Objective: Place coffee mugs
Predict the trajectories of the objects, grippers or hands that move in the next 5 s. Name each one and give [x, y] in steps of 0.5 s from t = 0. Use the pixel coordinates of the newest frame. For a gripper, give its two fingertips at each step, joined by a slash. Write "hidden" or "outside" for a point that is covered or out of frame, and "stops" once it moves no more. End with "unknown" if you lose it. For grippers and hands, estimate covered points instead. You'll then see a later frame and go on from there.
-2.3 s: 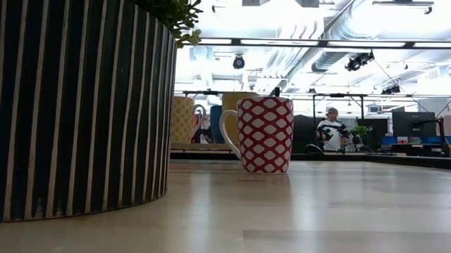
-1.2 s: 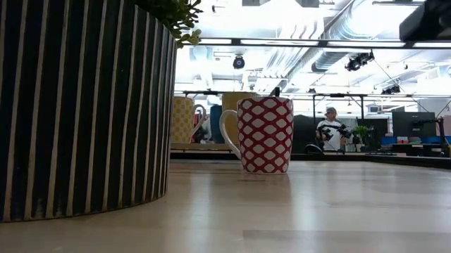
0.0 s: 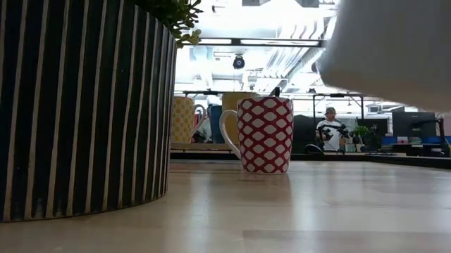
white mug with black lettering: [412, 32] [320, 18] [249, 45] [214, 44] [195, 61] [188, 82] [188, 99] [189, 111] [197, 118] [207, 125] [214, 130]
red and white patterned mug: [262, 135] [262, 135] [262, 135] [262, 135] [262, 135] [262, 135] [262, 135] [263, 135] [272, 135] [282, 135] [289, 135]
robot's right gripper: [386, 74]/[386, 74] [317, 36]/[317, 36] [250, 52]/[250, 52] [206, 54]/[206, 54] [188, 74]/[188, 74] [175, 94]/[175, 94] [171, 113]/[171, 113] [172, 123]/[172, 123] [177, 127]/[177, 127] [193, 134]/[193, 134] [214, 142]/[214, 142]

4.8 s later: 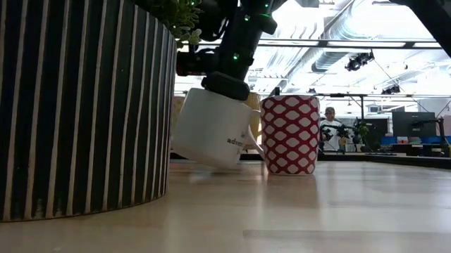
white mug with black lettering: [213, 129] [216, 132] [219, 135] [213, 137] [206, 139] stops
red and white patterned mug: [288, 135] [292, 135] [296, 134] stops
robot's left gripper: [81, 78]/[79, 74] [81, 77]/[79, 74] [81, 77]/[79, 74] [81, 77]/[79, 74] [81, 78]/[78, 74] [81, 78]/[78, 74] [81, 78]/[79, 74] [81, 77]/[79, 74] outside outside outside
robot's right gripper: [205, 139]/[205, 139] [220, 144]/[220, 144] [212, 147]/[212, 147] [207, 147]/[207, 147] [199, 147]/[199, 145] [198, 113]/[198, 112] [236, 61]/[236, 63] outside outside outside [409, 6]/[418, 10]

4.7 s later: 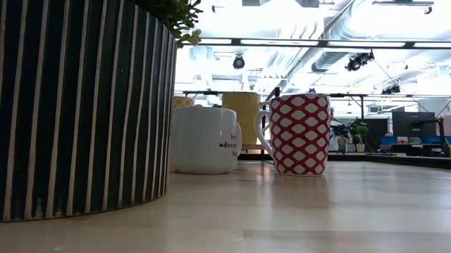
white mug with dark blue floral pattern: hidden hidden hidden hidden hidden hidden hidden hidden hidden [283, 11] [233, 1]
robot's right gripper: outside outside outside outside outside outside outside outside outside [317, 23]/[317, 23] outside

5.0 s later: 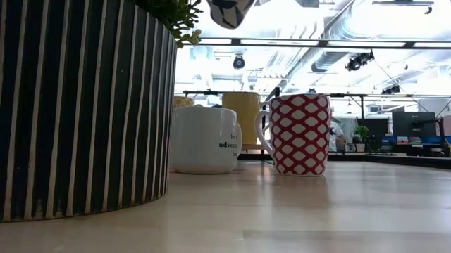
white mug with dark blue floral pattern: [233, 1] [214, 3] [201, 14] [194, 26] [190, 29] [186, 31] [185, 30] [185, 29] [186, 31] [183, 28] [178, 25]
robot's left gripper: outside [120, 11]/[118, 5] [130, 25]/[131, 20] [139, 26]/[141, 22] [147, 21]/[149, 17] [163, 10]/[164, 8] [167, 5]/[168, 0] [179, 6]/[180, 4] [183, 8]/[185, 6] [187, 4]/[187, 4] outside
robot's right gripper: outside outside [209, 18]/[209, 18] [203, 40]/[203, 40] [198, 40]/[198, 40] [194, 42]/[194, 42] [194, 43]/[194, 43] [191, 41]/[191, 41] [191, 41]/[191, 41] [189, 38]/[189, 38] [187, 33]/[187, 33]

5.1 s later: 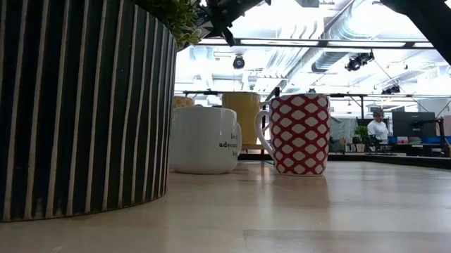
white mug with dark blue floral pattern: [178, 24] [177, 23] [176, 22] [175, 22] [179, 27] [182, 32] [183, 35] [173, 31] [164, 43] [156, 72] [154, 84]
robot's left gripper: outside outside outside outside outside [174, 4]/[174, 4] [192, 15]/[193, 15] [172, 9]/[172, 8] [153, 7]/[152, 5] [144, 36]/[143, 34] [140, 51]/[138, 49]
robot's right gripper: [186, 33]/[186, 33] [183, 29]/[183, 29] [183, 29]/[183, 29] [183, 28]/[185, 31] [190, 24]/[192, 28] outside outside outside outside outside outside

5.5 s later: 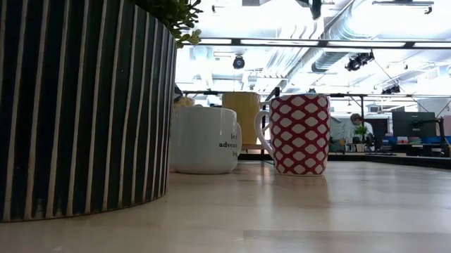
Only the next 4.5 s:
white mug with dark blue floral pattern: [153, 91] [151, 101] hidden hidden hidden hidden hidden hidden hidden hidden
robot's left gripper: [136, 57]/[134, 55] [133, 71]/[132, 69] [126, 91]/[125, 89] [124, 97]/[122, 95] [117, 110]/[116, 109] [115, 108]/[114, 107] [114, 107]/[112, 105] [113, 106]/[108, 102] [102, 105]/[96, 101] [95, 90]/[90, 85]
robot's right gripper: outside [284, 4]/[285, 9] [284, 8]/[285, 13] [284, 9]/[285, 13] [284, 9]/[285, 13] [284, 9]/[285, 13] [284, 10]/[285, 14] [284, 13]/[285, 17] [285, 19]/[286, 23] [285, 22]/[286, 26]

